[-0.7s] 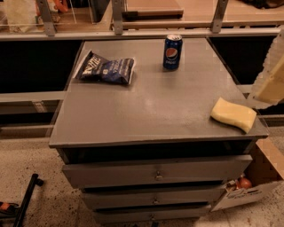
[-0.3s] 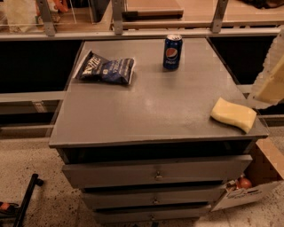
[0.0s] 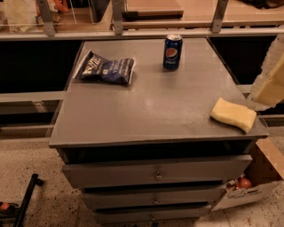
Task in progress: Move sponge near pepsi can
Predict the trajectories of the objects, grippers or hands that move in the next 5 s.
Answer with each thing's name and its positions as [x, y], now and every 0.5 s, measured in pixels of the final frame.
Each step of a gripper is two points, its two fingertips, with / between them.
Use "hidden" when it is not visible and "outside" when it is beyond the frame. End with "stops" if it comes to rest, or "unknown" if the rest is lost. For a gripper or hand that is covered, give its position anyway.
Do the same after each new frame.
robot gripper: [253, 106]/[281, 28] [247, 115]/[259, 33] [242, 124]/[247, 52] [238, 134]/[242, 74] [233, 143]/[238, 91] [231, 142]/[237, 94] [229, 141]/[236, 97] [232, 135]/[236, 103] [236, 131]/[239, 109] [238, 129]/[241, 113] [236, 125]/[239, 110]

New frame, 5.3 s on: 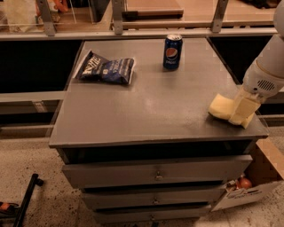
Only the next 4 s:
yellow sponge: [231, 110] [227, 101] [220, 94] [213, 88] [205, 82] [204, 76] [202, 70] [199, 65] [198, 61]
robot gripper: [235, 122]/[237, 106] [229, 113]/[232, 97] [222, 105]/[225, 91] [215, 99]/[218, 85] [207, 92]/[210, 79] [205, 86]/[208, 74] [203, 79]/[206, 68] [200, 74]/[204, 62] [198, 71]/[202, 59]

